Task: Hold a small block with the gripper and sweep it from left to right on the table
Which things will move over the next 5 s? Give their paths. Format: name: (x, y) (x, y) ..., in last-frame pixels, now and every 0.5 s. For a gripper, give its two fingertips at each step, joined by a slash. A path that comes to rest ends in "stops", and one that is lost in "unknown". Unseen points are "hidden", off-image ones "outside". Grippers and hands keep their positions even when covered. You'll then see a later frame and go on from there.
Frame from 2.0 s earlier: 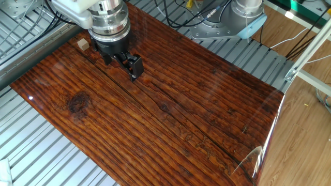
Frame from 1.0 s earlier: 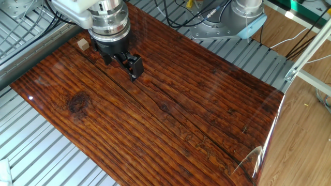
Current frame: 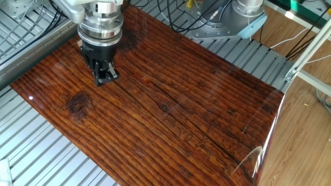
black two-finger gripper: (104, 84)/(98, 62) (102, 85)/(98, 63) (101, 86)/(97, 63) (101, 86)/(97, 63) (100, 86)/(97, 63) (108, 85)/(100, 63) (124, 83)/(109, 63) (123, 81)/(106, 62) (117, 82)/(101, 63) (121, 81)/(105, 61) (121, 81)/(105, 62)

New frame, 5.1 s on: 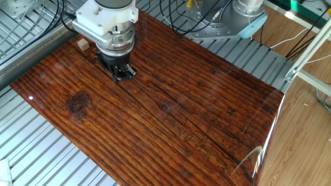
black two-finger gripper: (121, 82)/(105, 63) (123, 83)/(107, 64) (126, 85)/(110, 66) (128, 84)/(112, 65) (112, 77)/(96, 59) (90, 66)/(75, 50) (86, 58)/(71, 43) (82, 59)/(68, 44) (74, 51)/(60, 38) (67, 42)/(54, 29) (67, 39)/(55, 27)

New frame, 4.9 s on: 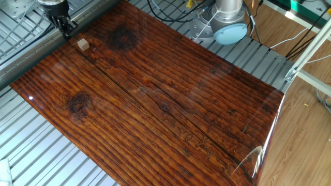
black two-finger gripper: (69, 39)/(56, 26) (62, 41)/(52, 28) (61, 43)/(51, 30) (68, 41)/(57, 28) (70, 42)/(61, 29) (76, 45)/(66, 33) (79, 45)/(70, 34) stops

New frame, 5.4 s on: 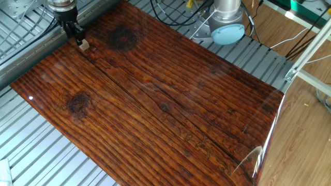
black two-finger gripper: (80, 45)/(70, 34) (79, 45)/(70, 34) (79, 45)/(69, 34) (80, 45)/(70, 34) (82, 46)/(72, 35) (84, 47)/(74, 37) (84, 48)/(76, 38) (84, 48)/(76, 39) (85, 49)/(78, 40) stops

